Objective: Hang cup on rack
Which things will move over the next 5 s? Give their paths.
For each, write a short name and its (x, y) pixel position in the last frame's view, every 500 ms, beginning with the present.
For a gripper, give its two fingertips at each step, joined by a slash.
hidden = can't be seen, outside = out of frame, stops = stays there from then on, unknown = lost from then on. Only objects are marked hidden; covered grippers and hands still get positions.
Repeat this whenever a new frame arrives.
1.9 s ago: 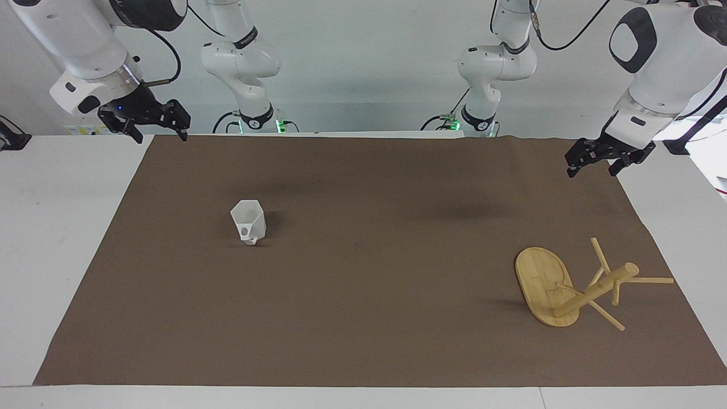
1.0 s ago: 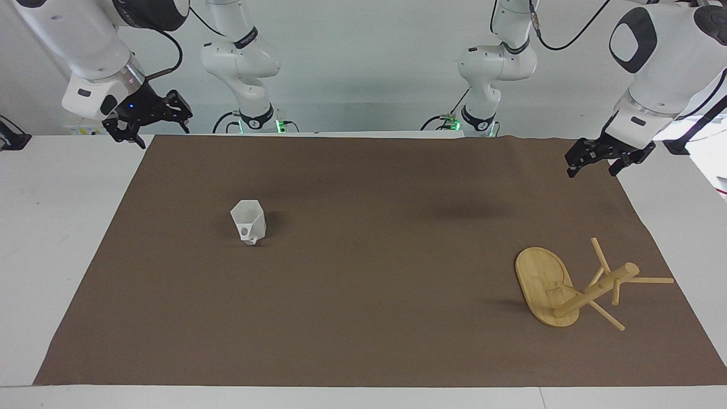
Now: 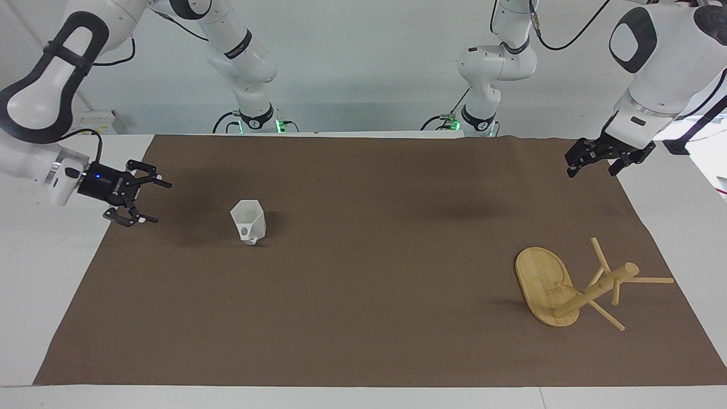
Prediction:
white faceted cup: (249, 222) (249, 222) (249, 222) (249, 222) (249, 222) (250, 222) (262, 225) (310, 222) (370, 218) (406, 212) (419, 206)
robot's left gripper: (574, 173)/(613, 170) (574, 173)/(613, 170) (574, 173)/(613, 170) (574, 173)/(613, 170) (574, 173)/(613, 170) (574, 173)/(613, 170) (574, 173)/(613, 170) (574, 173)/(613, 170) (547, 174)/(586, 171) (474, 179)/(511, 173) (445, 192)/(480, 185)
robot's right gripper: (160, 221)/(171, 189) (194, 234)/(202, 206) (225, 233)/(231, 208) (239, 235)/(244, 210) (246, 237)/(250, 212) (253, 238)/(256, 213) (262, 240)/(265, 219) (316, 240)/(318, 217) (376, 236)/(379, 211) (411, 228)/(415, 203) (419, 223)/(422, 199)

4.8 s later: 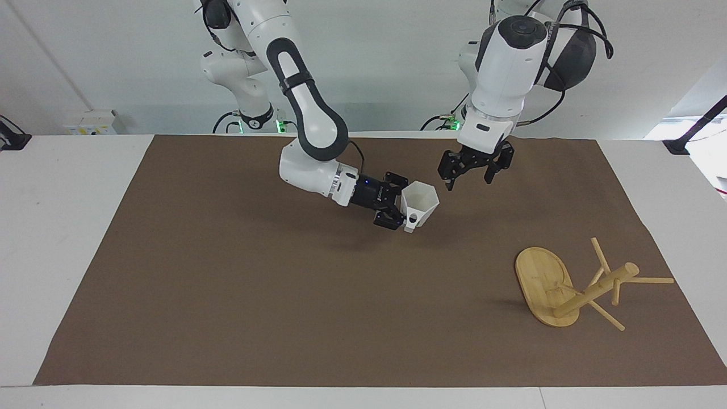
white faceted cup: (419, 206) (419, 206) (419, 207) (418, 207) (418, 207) (417, 212) (445, 231) (476, 251) (501, 264) (521, 275) (534, 281)
robot's left gripper: (450, 190)/(486, 182) (433, 194)/(467, 188) (429, 204)/(450, 200) (434, 203)/(436, 202) (434, 203)/(435, 203) (434, 205)/(435, 205) (457, 229)/(459, 228) (487, 237)/(488, 237) (512, 248)/(512, 247) (526, 258)/(526, 258) (540, 265)/(541, 265)
robot's right gripper: (419, 222)/(423, 198) (418, 224)/(422, 200) (419, 223)/(423, 199) (419, 223)/(423, 199) (418, 224)/(422, 200) (410, 230)/(416, 200) (348, 235)/(352, 202) (287, 236)/(294, 199) (234, 222)/(254, 188) (167, 187)/(208, 169) (123, 144)/(167, 137)

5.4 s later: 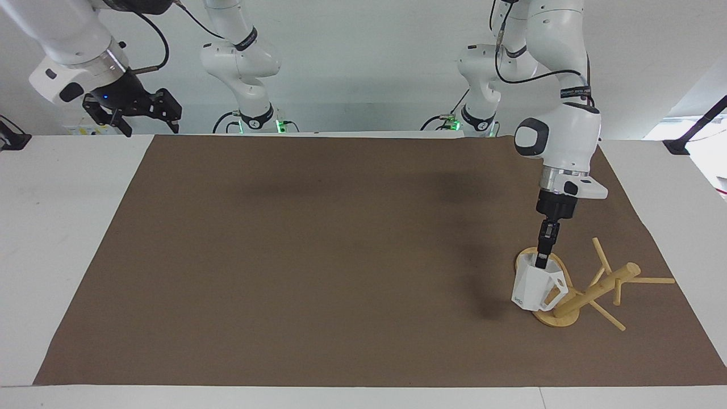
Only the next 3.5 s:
white faceted cup: (538, 283) (538, 283) (540, 281) (545, 277) (551, 285) (559, 306) (559, 297) (559, 297)
robot's left gripper: (543, 266)/(543, 265) (544, 266)/(544, 265) (545, 264)/(546, 263) (549, 259)/(549, 259) (556, 258)/(556, 258) (553, 246)/(556, 237) (570, 183)/(590, 168) (576, 148)/(615, 144)

